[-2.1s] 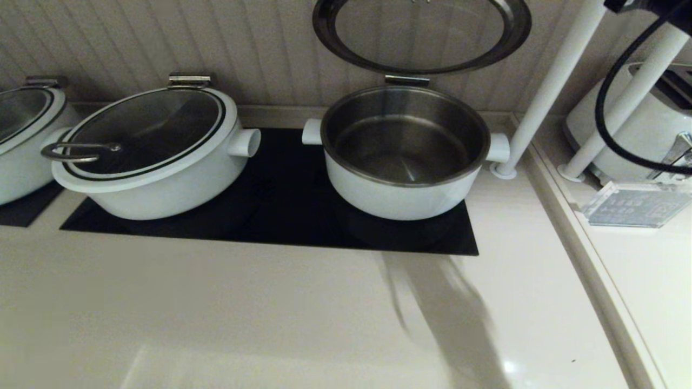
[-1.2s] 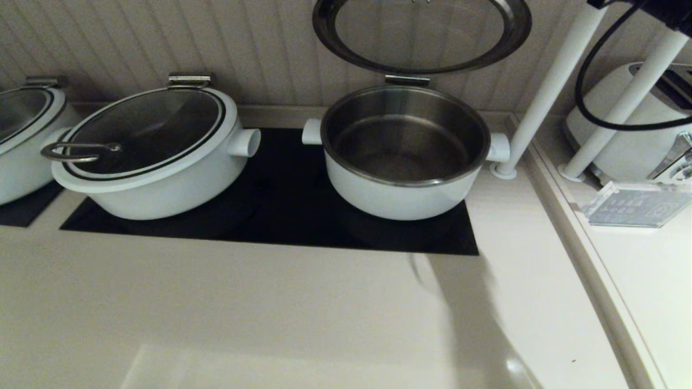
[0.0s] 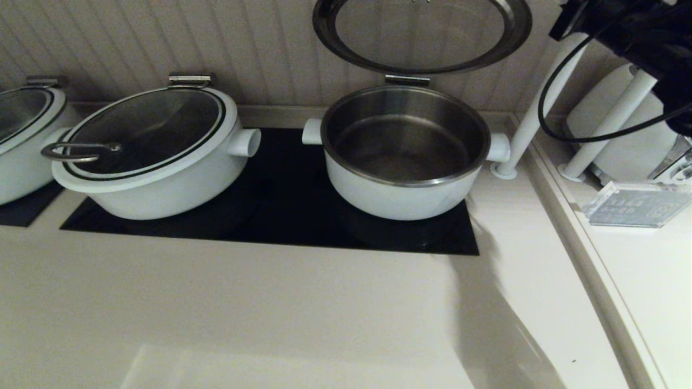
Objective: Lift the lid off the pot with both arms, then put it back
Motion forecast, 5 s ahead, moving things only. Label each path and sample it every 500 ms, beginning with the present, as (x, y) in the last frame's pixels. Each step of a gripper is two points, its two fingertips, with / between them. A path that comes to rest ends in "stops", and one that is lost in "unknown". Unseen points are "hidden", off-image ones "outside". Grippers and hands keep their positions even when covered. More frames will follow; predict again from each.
glass pot lid with white rim and metal handle: (422, 19) (421, 22) (419, 35) (418, 44) (416, 57) (414, 66) (411, 78) (408, 89) (406, 99) (405, 108) (405, 116)
robot's right gripper: outside outside (507, 10)/(508, 9) (505, 30)/(506, 28) (503, 46)/(504, 45) (495, 58)/(497, 56) (489, 74)/(491, 73) (483, 91)/(484, 90) (476, 105)/(478, 104) (473, 120)/(474, 118) (472, 138)/(473, 137)

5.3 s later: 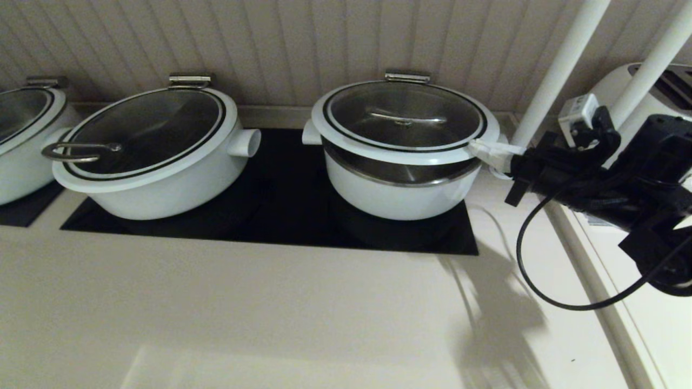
glass pot lid with white rim and metal handle: (404, 122) (404, 130) stops
robot's right gripper: (469, 150)/(470, 149) (463, 158)/(465, 157) (459, 165)/(460, 164) (458, 169)/(459, 167) (458, 172)/(459, 170) (458, 177)/(459, 175) (460, 176)/(461, 174) (480, 160)/(481, 158) (528, 154)/(530, 153) (594, 167)/(596, 166) (644, 243)/(646, 243)

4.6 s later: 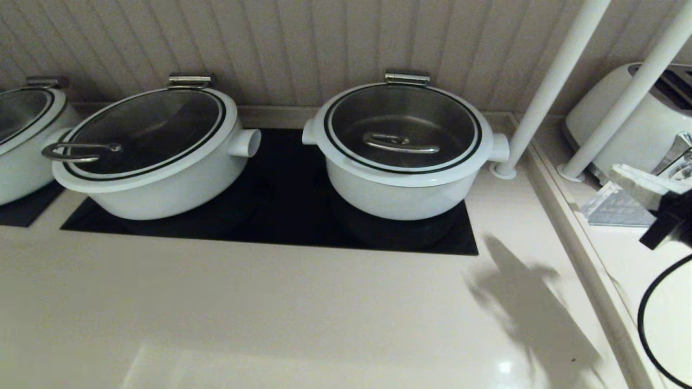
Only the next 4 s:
robot's right gripper: (606, 176)/(609, 175) (647, 258)/(649, 258) (675, 320)/(678, 319) (683, 358)/(686, 357) outside outside stops

